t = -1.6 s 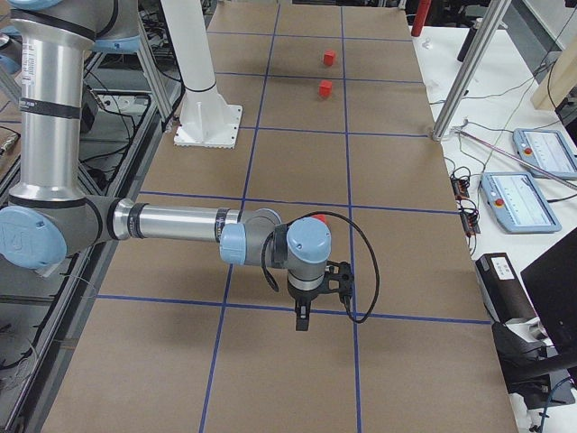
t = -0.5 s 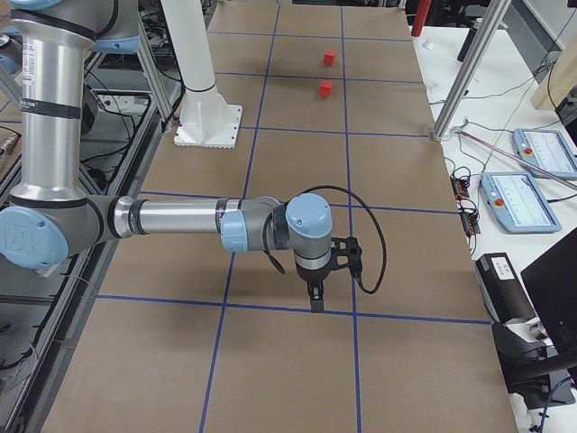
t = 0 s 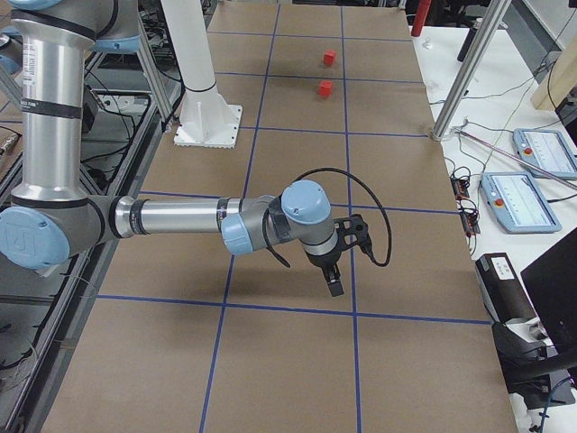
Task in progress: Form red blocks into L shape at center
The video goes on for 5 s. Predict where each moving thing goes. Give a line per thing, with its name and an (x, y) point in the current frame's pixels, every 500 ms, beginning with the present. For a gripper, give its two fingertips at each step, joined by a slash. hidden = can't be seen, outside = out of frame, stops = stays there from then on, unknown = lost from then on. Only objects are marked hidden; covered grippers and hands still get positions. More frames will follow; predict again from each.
red block: hidden hidden hidden (317, 226) (317, 226) (318, 223) (326, 206) (333, 189) (323, 168) (314, 147) (305, 126)
robot's right gripper: (329, 259)/(338, 291) (334, 253)/(346, 283) (333, 230)/(345, 254) (327, 210)/(334, 232) (318, 208)/(325, 229) (315, 215)/(321, 234) (316, 218)/(320, 229) (330, 185)/(333, 196) (324, 141)/(325, 151) (314, 122)/(313, 130) (304, 123)/(303, 130)

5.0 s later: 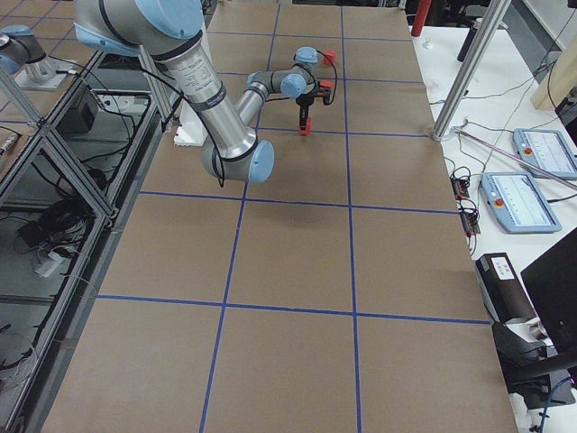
robot's left gripper: outside outside outside outside outside outside outside (349, 13)/(342, 20) (343, 44)/(337, 49) (337, 65)/(330, 73) (331, 78)/(324, 87)
robot's right gripper: (304, 123)/(303, 130) (301, 123)/(301, 130) (301, 123)/(300, 131) (300, 123)/(300, 131) (300, 123)/(299, 131) (299, 118)/(298, 131) (316, 114)/(315, 128) (335, 125)/(337, 141) (345, 155)/(350, 173) (345, 182)/(351, 202) (344, 191)/(351, 212)

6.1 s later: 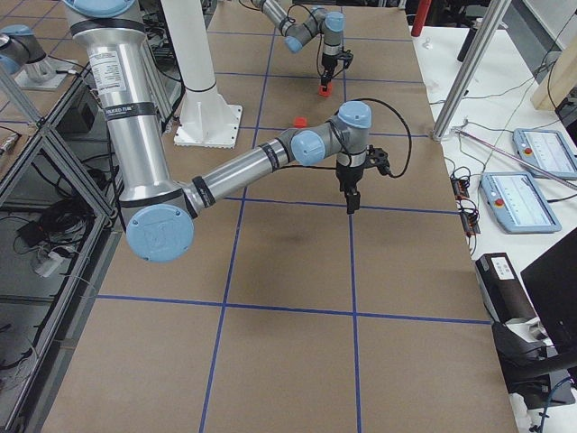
red block: (325, 88) (326, 95) (327, 102) (322, 116) (318, 124) (315, 125) (312, 126) stops
robot's left gripper: (327, 87)/(324, 92) (331, 89)/(328, 94) (330, 99)/(328, 105) (326, 116)/(324, 122) (318, 122)/(317, 130) (315, 122)/(314, 129) (315, 122)/(314, 130) stops
robot's right gripper: (343, 192)/(350, 213) (345, 194)/(352, 215) (338, 214)/(347, 238) (331, 226)/(341, 251) stops

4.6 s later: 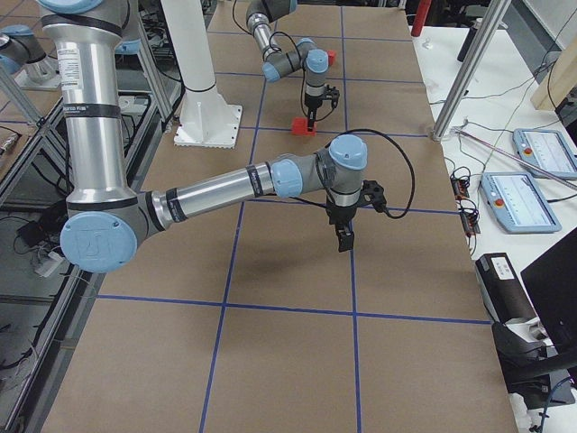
robot's left gripper: (311, 124)/(310, 132) (311, 124)/(310, 132) (312, 124)/(310, 132) (312, 124)/(310, 132) (311, 124)/(310, 132) (311, 124)/(310, 132) (311, 124)/(309, 132) (314, 116)/(312, 128) (323, 87)/(317, 98) (335, 55)/(327, 65) (340, 37)/(330, 45)
robot's right gripper: (333, 225)/(342, 250) (334, 225)/(343, 250) (334, 224)/(343, 249) (334, 224)/(343, 249) (334, 224)/(343, 249) (334, 224)/(343, 249) (334, 224)/(343, 249) (334, 225)/(343, 250) (329, 235)/(337, 261) (324, 265)/(331, 295) (318, 282)/(321, 317)

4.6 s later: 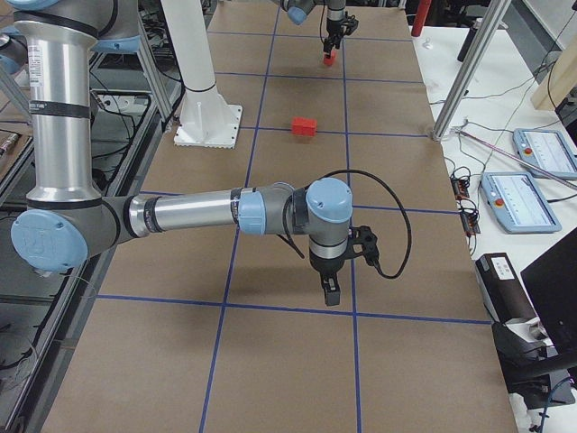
robot's left gripper: (336, 51)/(328, 60) (340, 36)/(331, 44) (338, 41)/(332, 49) (338, 45)/(333, 53) (335, 47)/(330, 54) (332, 52)/(327, 59) (331, 51)/(327, 59) (331, 52)/(327, 59) (331, 54)/(328, 58) (339, 52)/(335, 56) (343, 52)/(338, 56)
robot's right gripper: (323, 269)/(330, 300) (317, 286)/(319, 321) (317, 294)/(319, 329) stops

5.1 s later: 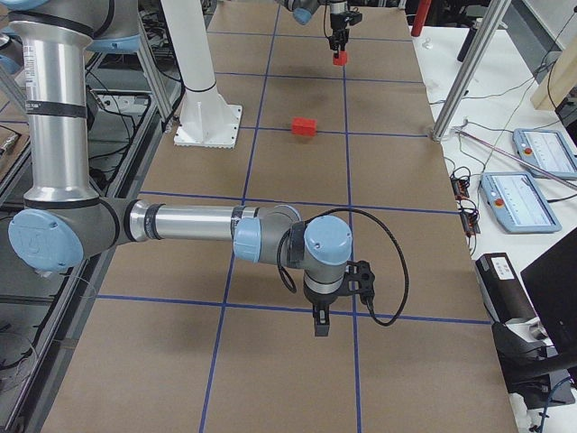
red block: (340, 58) (334, 64) (329, 70) (324, 82) (323, 97) (322, 107) (319, 110) (315, 113) (310, 116) (307, 118) (307, 119)
robot's left gripper: (342, 55)/(337, 59) (334, 64)/(327, 66) (333, 68)/(324, 68) (329, 80)/(319, 80) (327, 95)/(316, 96) (328, 107)/(317, 107) (325, 110)/(314, 109) (316, 116)/(305, 115) (313, 117)/(302, 116) stops

